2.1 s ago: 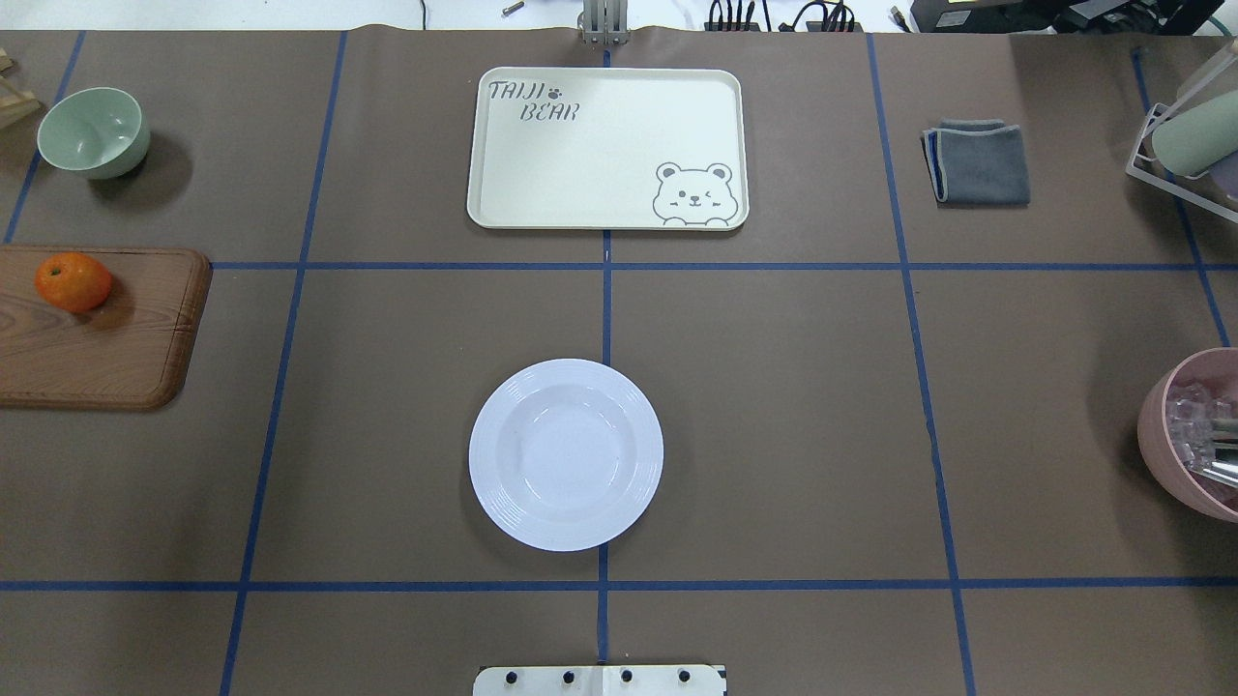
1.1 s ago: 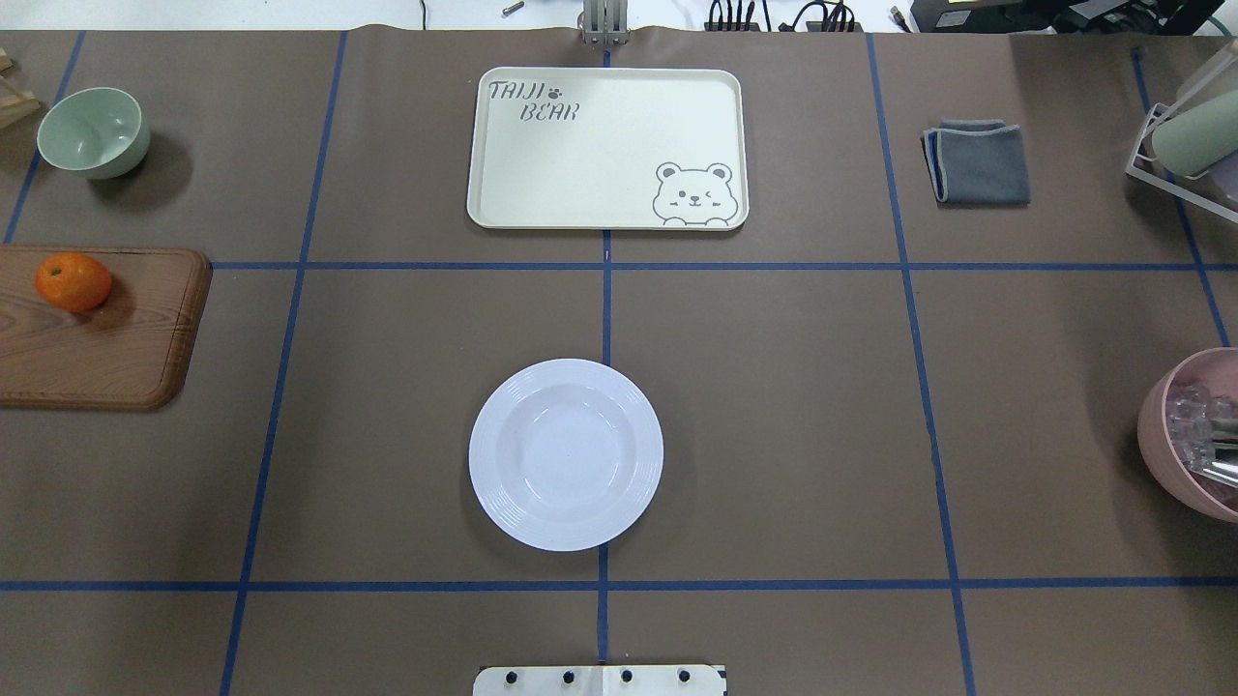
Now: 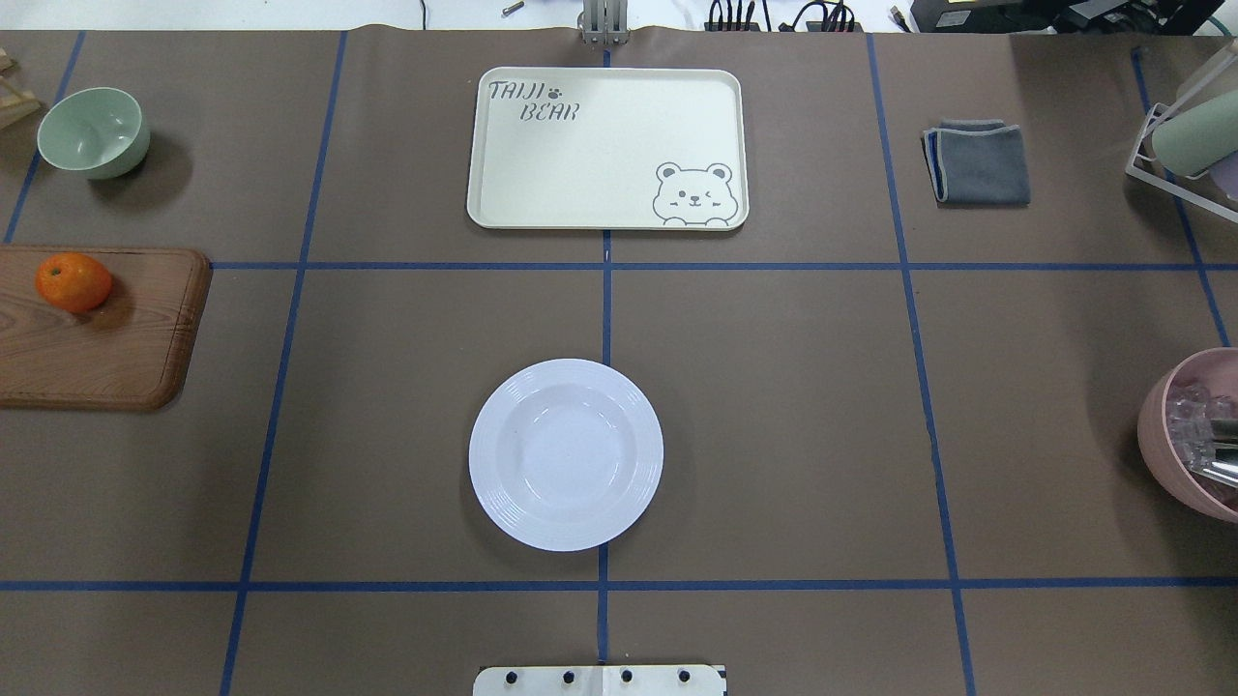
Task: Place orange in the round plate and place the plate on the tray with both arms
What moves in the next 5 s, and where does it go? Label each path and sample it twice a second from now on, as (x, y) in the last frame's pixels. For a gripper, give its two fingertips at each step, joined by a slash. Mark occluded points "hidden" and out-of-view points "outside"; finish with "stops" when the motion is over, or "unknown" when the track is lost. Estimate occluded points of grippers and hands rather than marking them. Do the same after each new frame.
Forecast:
orange: (74, 282) (74, 282) (74, 282) (74, 282) (74, 282) (74, 282) (78, 276) (92, 236) (211, 211) (371, 265) (460, 351)
robot's left gripper: outside outside outside outside/(47, 273) (25, 267)/(88, 287) (39, 272)/(102, 292) (56, 276)/(104, 292) (64, 230)/(111, 245) (169, 194)/(223, 200) (398, 265)/(457, 262) (501, 368)/(560, 363)
robot's right gripper: outside outside (1102, 241)/(1181, 244) (1036, 273)/(1116, 274) (1032, 276)/(1111, 277) (1032, 278)/(1111, 279) (1031, 278)/(1110, 279) (1027, 275)/(1105, 276) (981, 257)/(1057, 261) (879, 253)/(953, 265) (778, 287)/(846, 319)

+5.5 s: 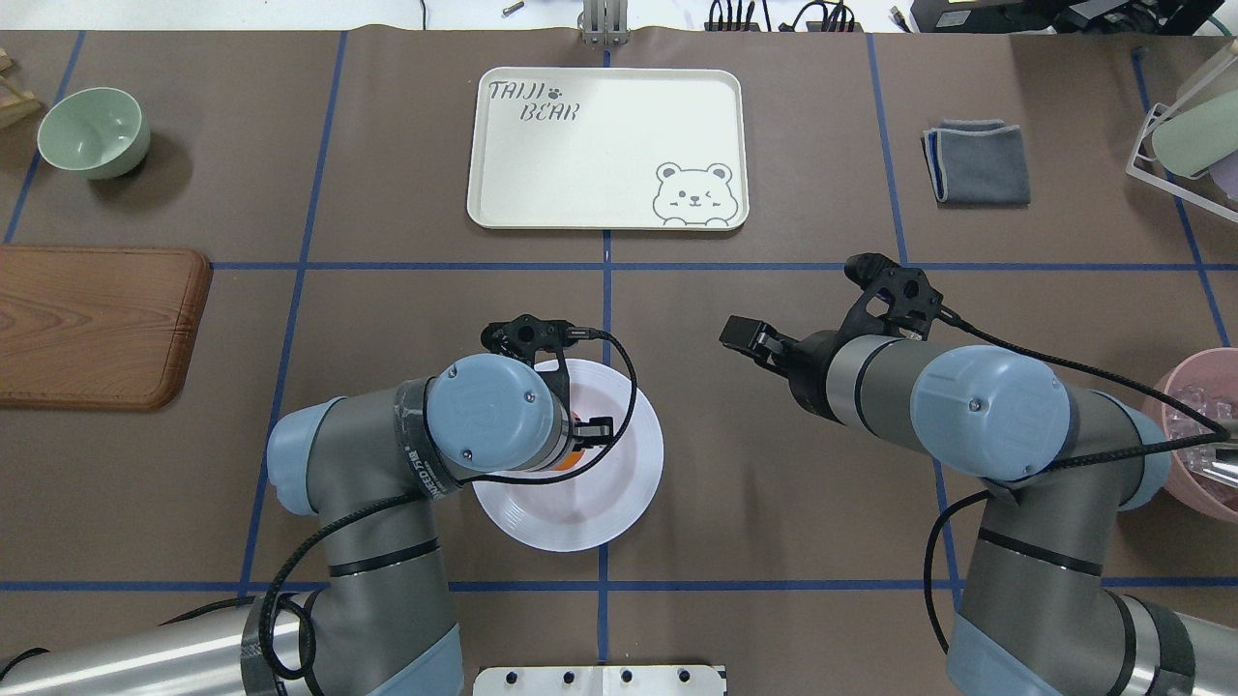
white round plate: (565, 454) (565, 454) (565, 454) (565, 454) (565, 454) (565, 454) (565, 454) (565, 454) (563, 452) (558, 444) (545, 431)
robot's left gripper: (529, 440)/(587, 439) (527, 442)/(604, 441) (452, 323)/(533, 324) (215, 179)/(293, 200) outside/(11, 114) outside outside stops
robot's right gripper: (731, 339)/(796, 375) (717, 367)/(783, 401) (692, 397)/(756, 432) (666, 437)/(721, 481) (650, 478)/(701, 525) (633, 488)/(685, 534) (620, 478)/(670, 521) (607, 476)/(644, 508) (609, 476)/(639, 502) (616, 477)/(629, 489) (604, 458)/(613, 466)

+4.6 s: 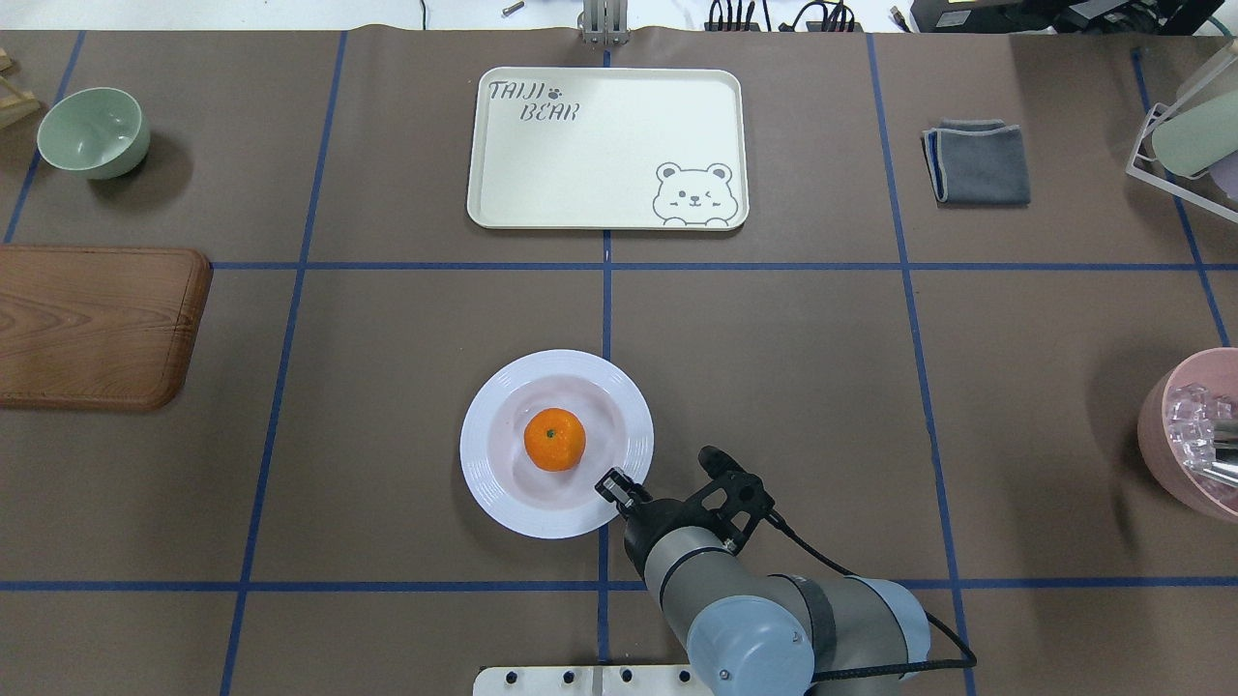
orange: (555, 439) (542, 421) (529, 398) (519, 363) (527, 260) (567, 168) (586, 115) (608, 98) (618, 104) (616, 114) (615, 118)
white round plate: (557, 443) (545, 429) (545, 416) (534, 381) (544, 281) (579, 187) (592, 128) (610, 112) (617, 120) (612, 132) (609, 137)
robot's right gripper: (614, 475)/(627, 487) (604, 454)/(611, 461) (599, 432)/(601, 434) (593, 397)/(595, 400) (604, 299)/(606, 302) (634, 211)/(634, 215) (624, 149)/(624, 153) (637, 133)/(638, 137) (638, 157)/(638, 161) (604, 162)/(613, 198) (589, 197)/(630, 253)

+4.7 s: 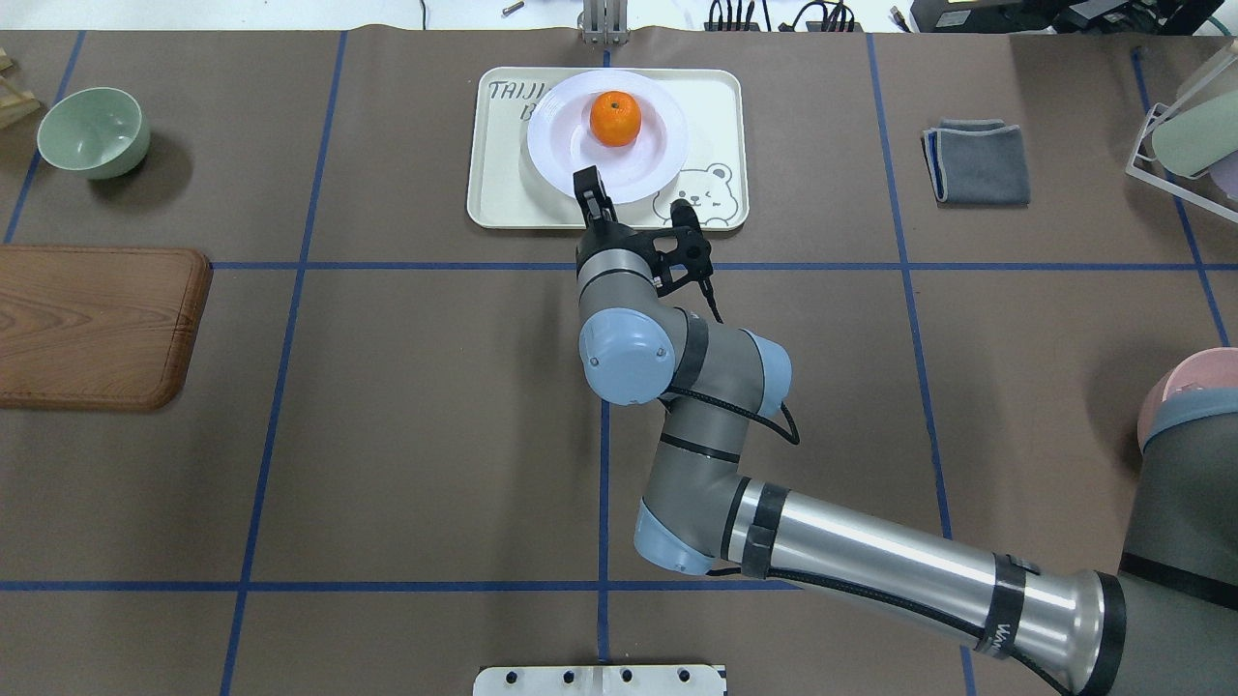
robot's right gripper: (593, 180)/(613, 230) (615, 194)/(668, 244) (799, 164)/(877, 179) (1081, 126)/(1171, 109) outside outside outside outside outside outside outside

